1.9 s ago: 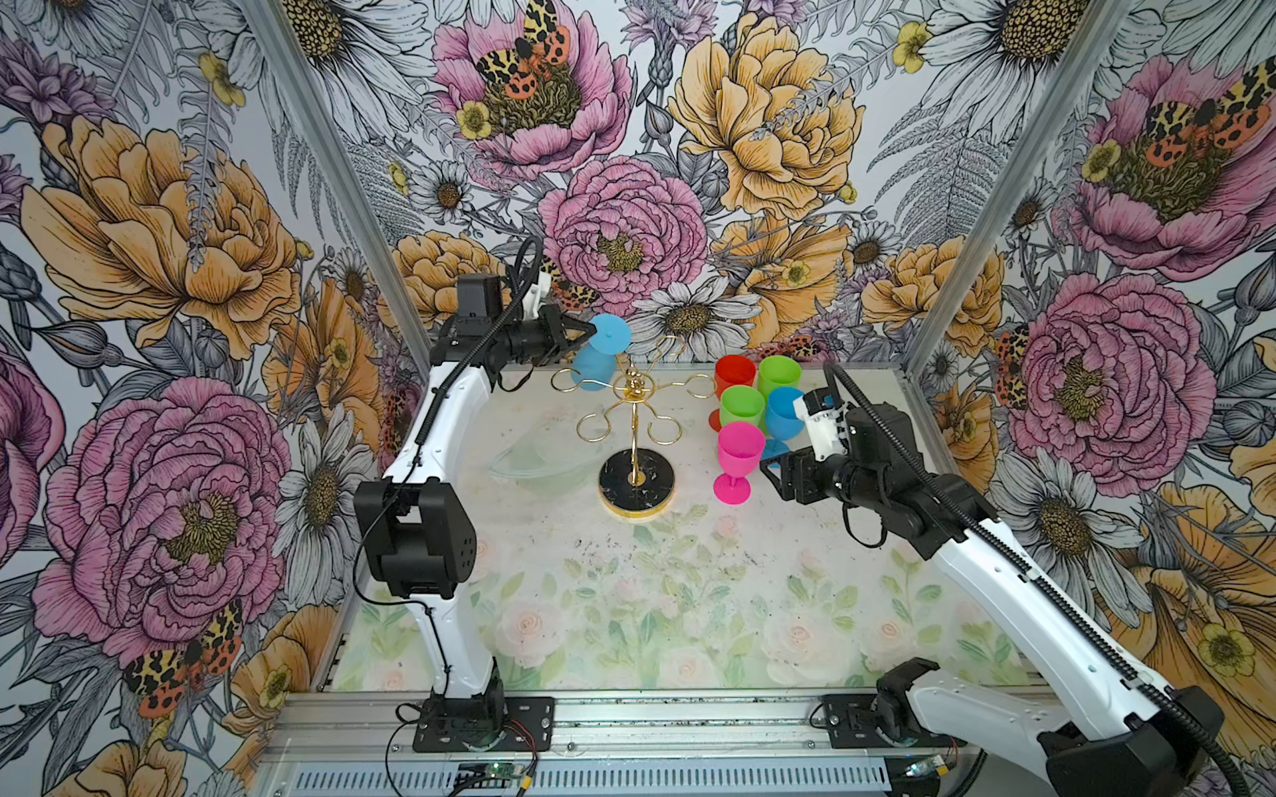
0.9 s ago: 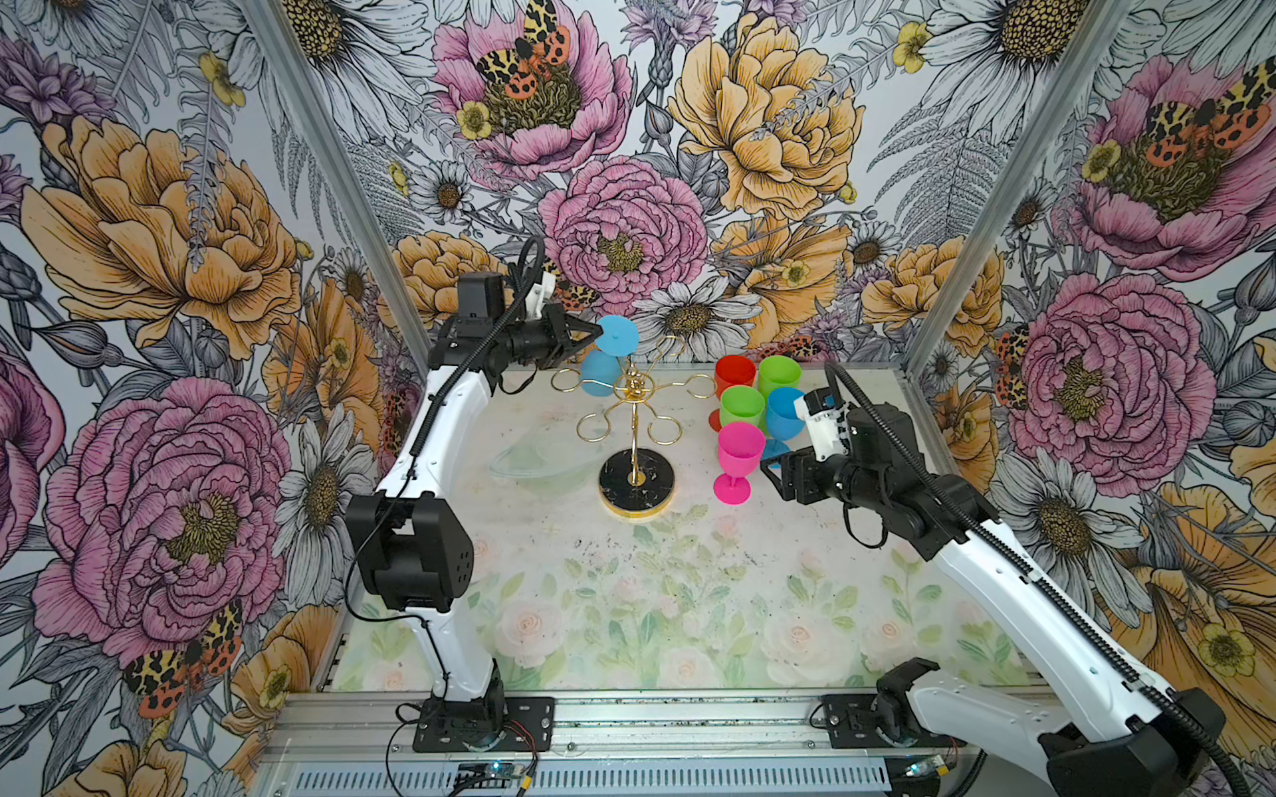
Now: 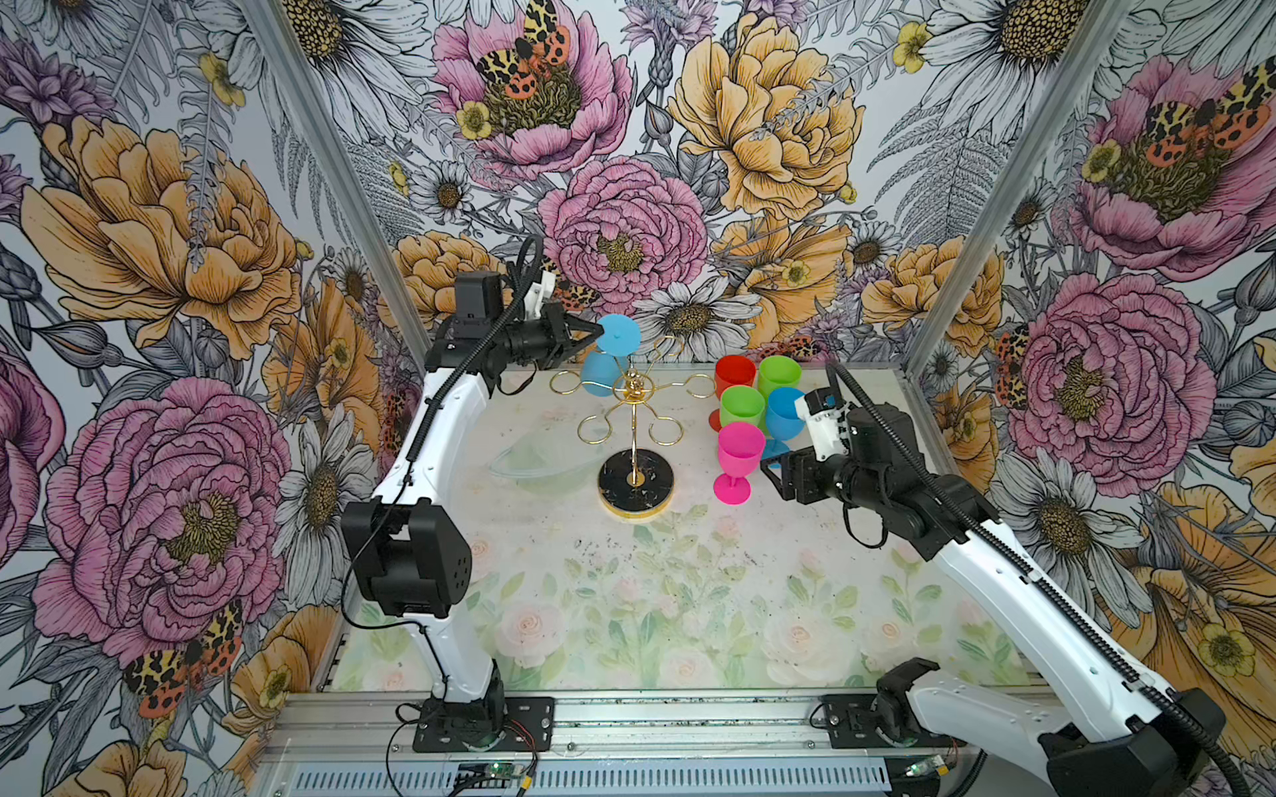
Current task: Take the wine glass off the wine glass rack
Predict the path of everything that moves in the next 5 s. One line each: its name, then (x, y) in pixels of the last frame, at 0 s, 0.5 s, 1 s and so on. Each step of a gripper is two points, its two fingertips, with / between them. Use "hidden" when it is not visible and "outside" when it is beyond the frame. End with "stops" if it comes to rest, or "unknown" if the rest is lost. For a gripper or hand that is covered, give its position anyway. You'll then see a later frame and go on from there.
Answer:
light blue wine glass: (606, 357) (606, 359) (606, 369) (612, 367) (617, 361) (610, 348) (563, 346) (520, 366) (509, 430) (559, 488) (641, 535)
robot's left gripper: (603, 331)/(604, 330) (603, 332)/(604, 332) (601, 339)/(602, 338) (606, 337)/(606, 336) (611, 331)/(611, 330) (609, 316)/(610, 315) (565, 310)/(566, 309) (525, 339)/(526, 338) (525, 415)/(526, 414) (570, 476)/(571, 476) (645, 536)/(646, 537)

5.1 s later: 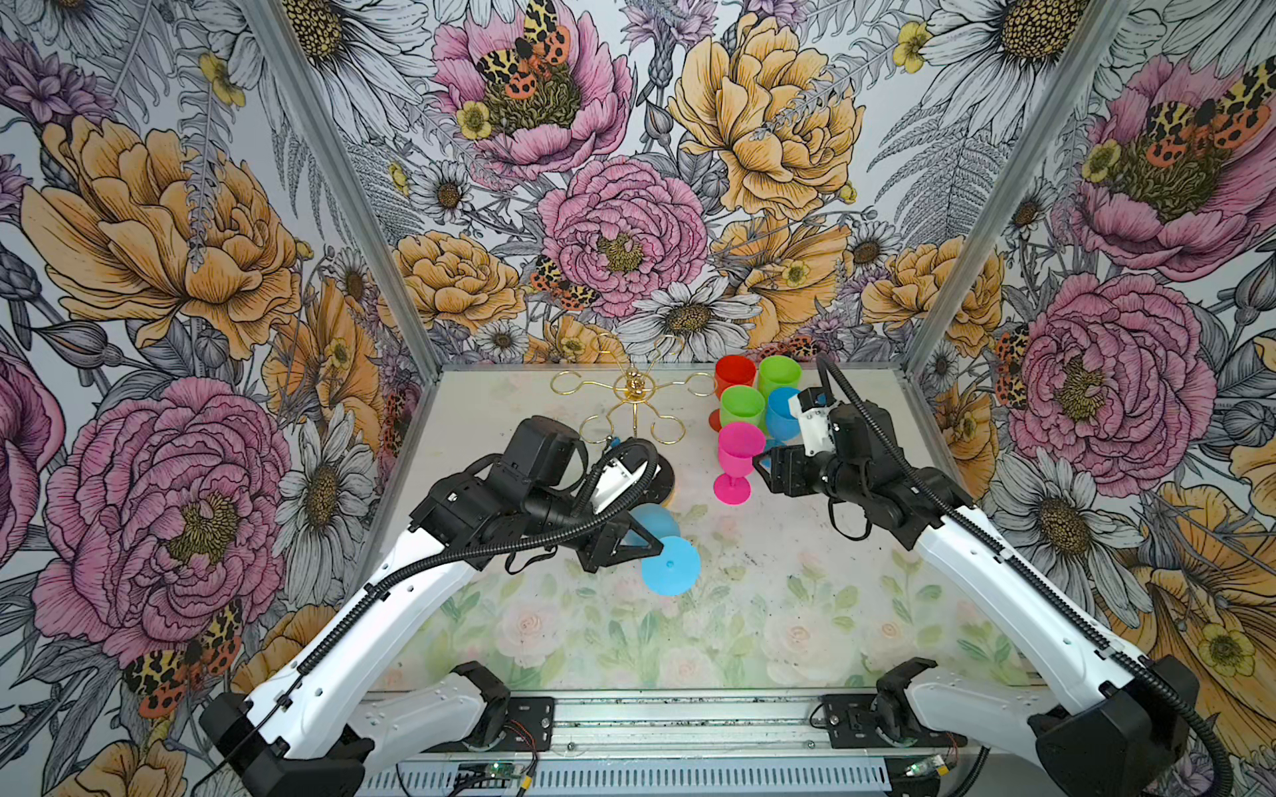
light blue wine glass: (658, 544) (683, 534) (684, 520) (686, 511) (687, 502) (691, 495) (695, 493) (698, 492) (700, 492) (716, 488) (754, 496)
robot's left gripper: (659, 549)/(660, 550) (687, 555)/(688, 556) (688, 579)/(688, 581) (678, 573)/(678, 575) (676, 563)/(676, 564) (675, 558)/(674, 560) (678, 555)/(677, 556) (675, 554)/(674, 555) (678, 549)/(675, 559) (682, 544)/(684, 581) (650, 513)/(683, 557)
robot's right gripper: (754, 460)/(788, 457) (751, 465)/(784, 462) (738, 469)/(767, 467) (726, 452)/(755, 452) (716, 450)/(742, 451) (715, 452)/(734, 454) (719, 455)/(728, 456) (726, 456)/(727, 457) (730, 457)/(731, 457) (747, 453)/(748, 453) (783, 464)/(784, 464)

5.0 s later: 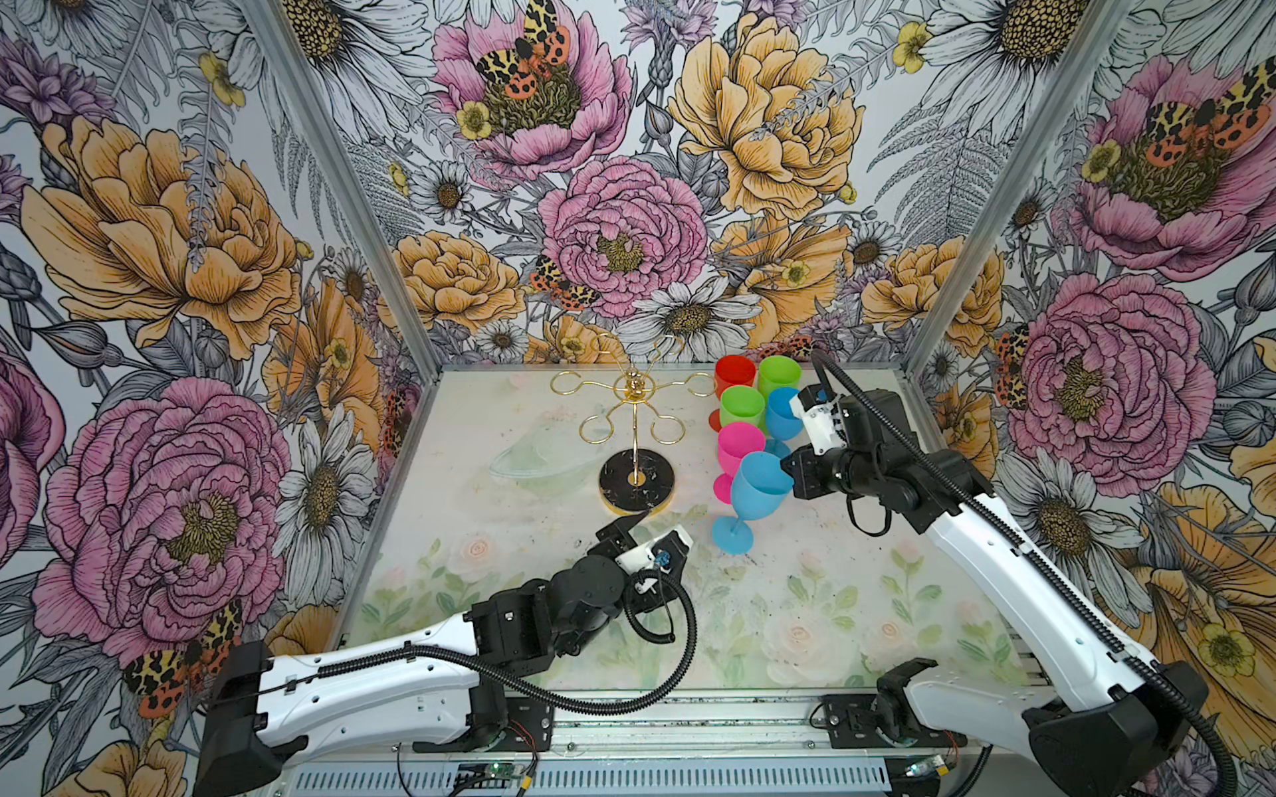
light blue wine glass: (754, 496) (786, 498) (789, 479) (786, 467) stops
robot's left gripper: (650, 513)/(683, 557) (593, 498)/(637, 525) (545, 493)/(595, 506) (530, 491)/(581, 499) (517, 486)/(569, 489) (518, 485)/(570, 489) (518, 485)/(570, 489) (515, 484)/(568, 487) (495, 473)/(547, 471) (479, 473)/(528, 467) (482, 468)/(531, 464)
robot's right gripper: (783, 464)/(784, 464) (817, 471)/(817, 471) (825, 451)/(826, 451) (822, 443)/(823, 443) (816, 444)/(817, 444) (813, 437)/(814, 437) (811, 436)/(816, 435) (808, 430)/(826, 429) (834, 412)/(871, 414) (864, 443)/(909, 454) (855, 456)/(900, 467)

